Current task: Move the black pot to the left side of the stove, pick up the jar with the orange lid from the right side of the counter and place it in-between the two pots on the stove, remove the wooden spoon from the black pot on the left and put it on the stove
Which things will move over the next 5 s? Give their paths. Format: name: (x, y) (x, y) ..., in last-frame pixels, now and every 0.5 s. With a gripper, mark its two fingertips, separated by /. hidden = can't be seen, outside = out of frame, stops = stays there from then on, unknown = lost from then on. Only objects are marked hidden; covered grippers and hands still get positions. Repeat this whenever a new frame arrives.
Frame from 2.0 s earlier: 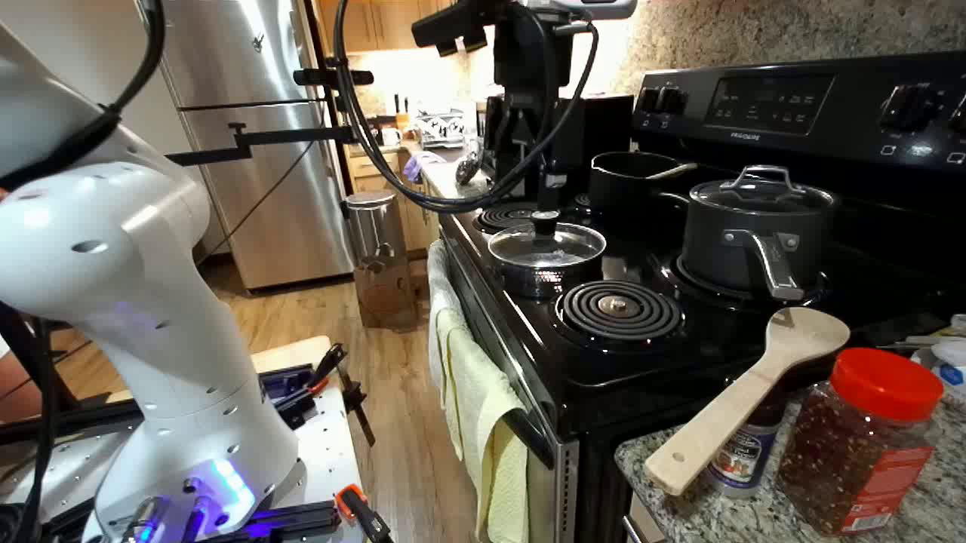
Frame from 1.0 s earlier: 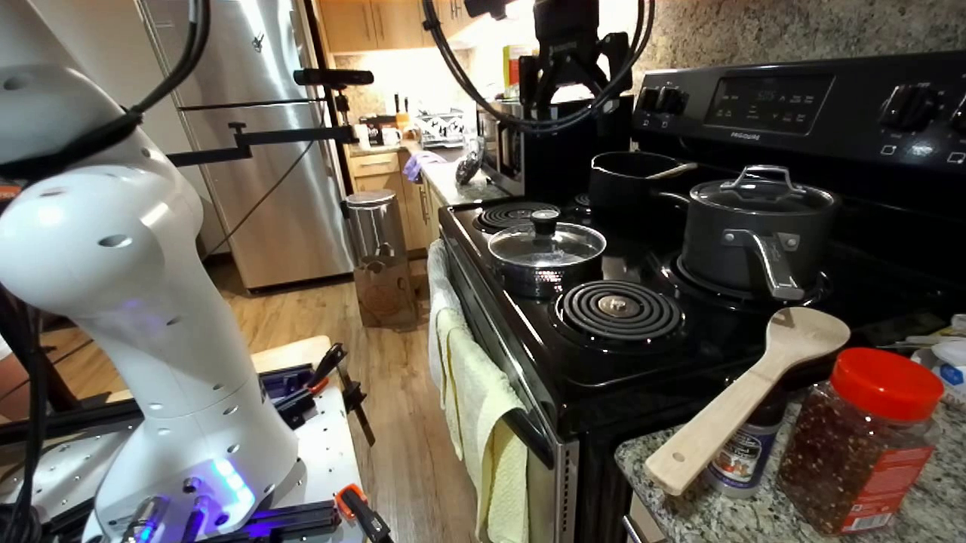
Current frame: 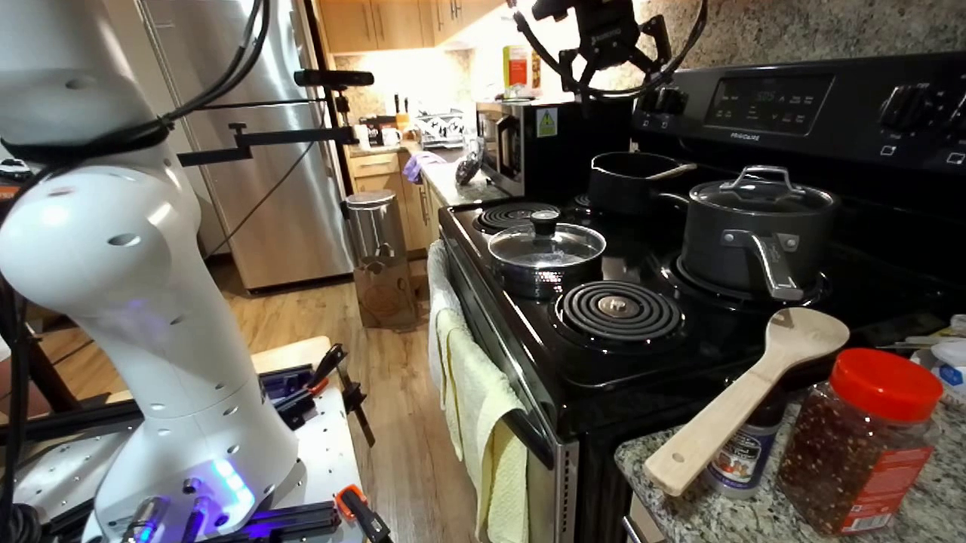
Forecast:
black pot: (635, 184) (635, 184) (635, 184) (635, 184) (635, 184) (635, 184) (635, 184) (633, 184) (622, 179) (611, 180) (610, 180)
small wooden spoon: (657, 176) (657, 176) (657, 176) (657, 176) (657, 176) (651, 174) (644, 171) (643, 172) (631, 163) (619, 161) (618, 163)
gripper: (649, 103)/(591, 117) (664, 118)/(613, 132) (674, 122)/(623, 137) (700, 154)/(651, 169) (708, 188)/(659, 197) (718, 195)/(668, 201) (695, 208)/(660, 212) (683, 212)/(670, 214) (670, 194)/(666, 195) (648, 194)/(645, 195) (645, 201)/(642, 202)

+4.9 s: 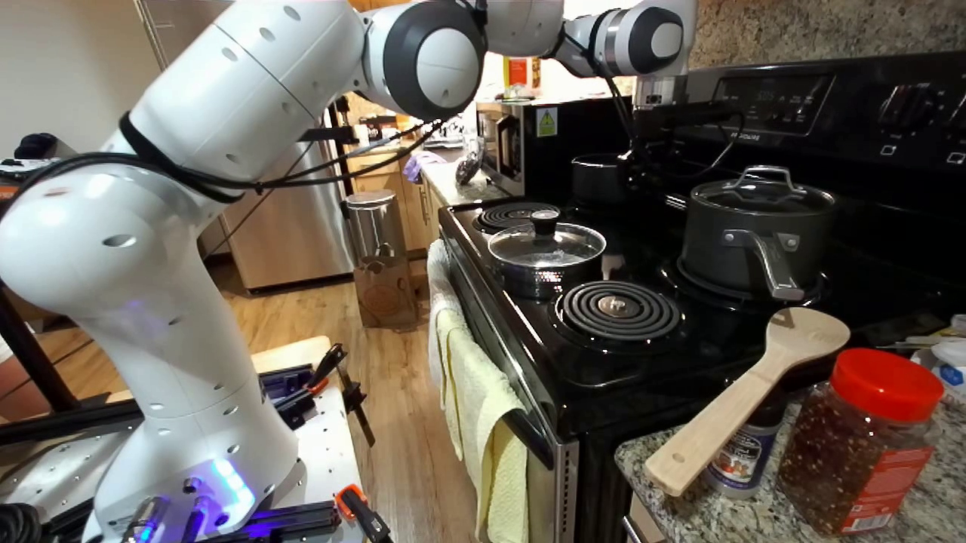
gripper: (646, 201)/(642, 202) (638, 201)/(635, 201) (629, 200)/(626, 201) (634, 201)/(625, 203) (650, 195)/(624, 199) (665, 173)/(627, 177) (701, 153)/(651, 152) (708, 143)/(654, 142) (748, 124)/(686, 125) (749, 186)/(692, 177) (741, 189)/(685, 179)

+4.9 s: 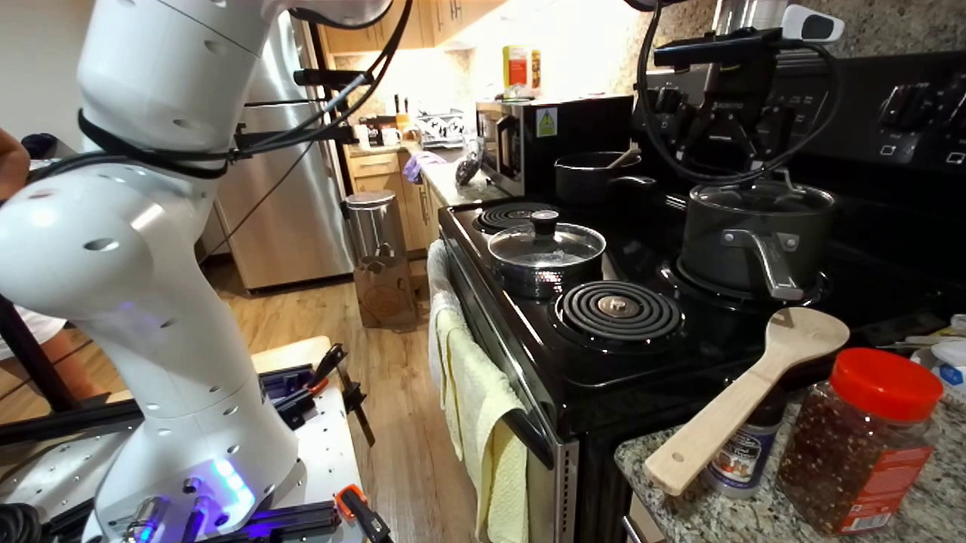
gripper: (742, 189)/(686, 179) (775, 178)/(712, 173) (809, 238)/(745, 211) (810, 245)/(746, 216) (889, 274)/(805, 235) (938, 321)/(838, 264) (913, 332)/(821, 270) (928, 326)/(839, 269) outside/(892, 319) outside/(915, 325) outside/(887, 326)

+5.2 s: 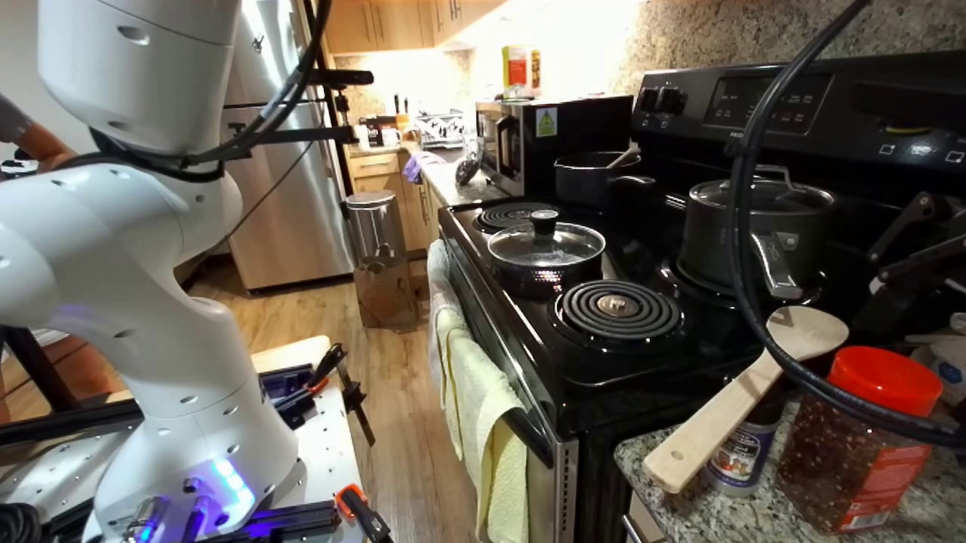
spice jar with orange lid: (859, 442) (859, 442) (863, 439) (898, 419) (933, 398) hidden hidden hidden (933, 63) (803, 54) (749, 37)
gripper: outside/(873, 334) (924, 426)/(836, 342) (896, 439)/(840, 380) (913, 442)/(853, 382) outside/(953, 302) outside outside outside outside outside outside

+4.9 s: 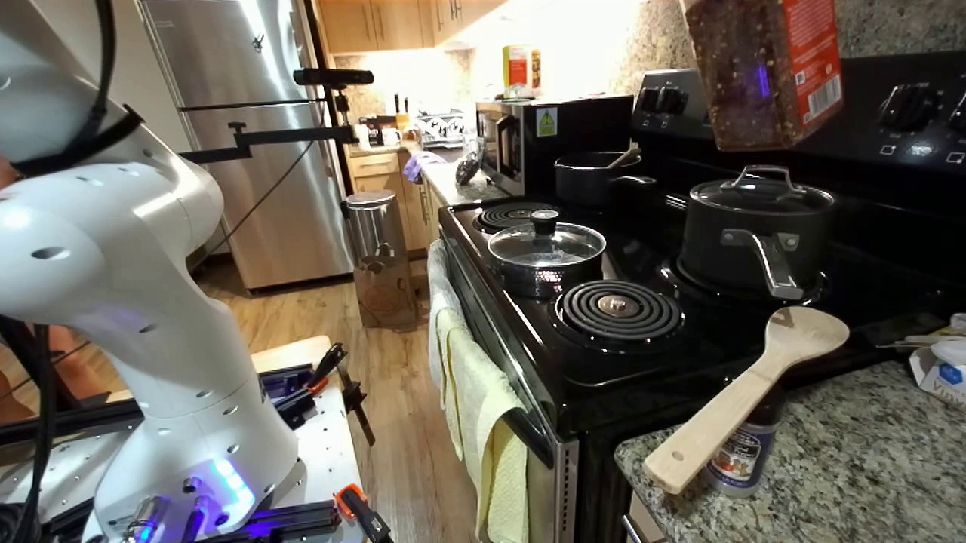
spice jar with orange lid: (758, 39) (695, 27) (699, 29) (675, 39) (689, 54) (675, 82) (656, 111) (636, 151) (627, 187) (635, 195) (629, 200)
gripper: outside outside outside outside (721, 2)/(666, 19) (670, 57)/(630, 66) (670, 89)/(634, 97) (656, 123)/(620, 128) (646, 164)/(612, 167) (653, 178)/(616, 182) (643, 166)/(609, 173)

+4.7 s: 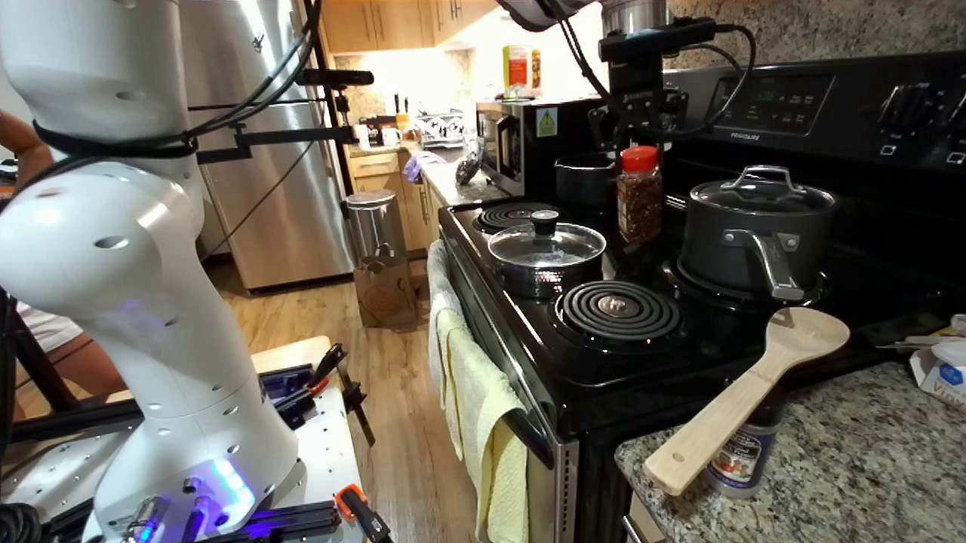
spice jar with orange lid: (638, 195) (624, 202) (610, 210) stops
gripper: (658, 169)/(621, 175) (632, 172)/(599, 178) (628, 185)/(597, 190) (630, 183)/(592, 189) (640, 165)/(590, 170) (637, 127)/(587, 129) (641, 109)/(590, 115) (619, 99)/(573, 110) (623, 102)/(580, 115) (620, 131)/(583, 145) (638, 149)/(603, 165)

